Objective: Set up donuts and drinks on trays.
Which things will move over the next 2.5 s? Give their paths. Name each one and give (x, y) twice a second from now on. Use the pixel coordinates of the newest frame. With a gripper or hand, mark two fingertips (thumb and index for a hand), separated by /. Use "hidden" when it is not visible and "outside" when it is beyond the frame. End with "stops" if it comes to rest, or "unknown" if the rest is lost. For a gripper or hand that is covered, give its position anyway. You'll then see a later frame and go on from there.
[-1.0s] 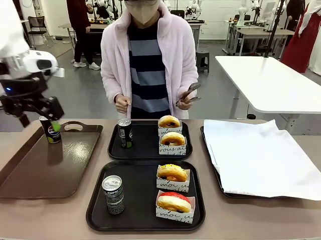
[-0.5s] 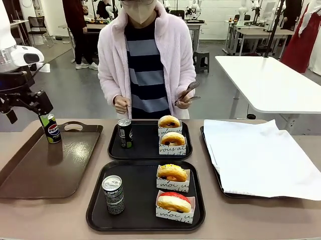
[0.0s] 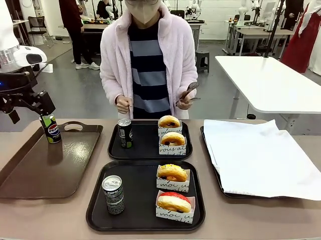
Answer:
hand on the left: (132, 105)/(127, 106) (138, 105)/(133, 105) (142, 104)/(138, 105) stops
hand on the right: (181, 97)/(186, 102) (185, 98)/(188, 103) (187, 99)/(190, 104) stops
robot's left gripper: (46, 125)/(17, 123) (30, 114)/(13, 120) outside outside outside outside

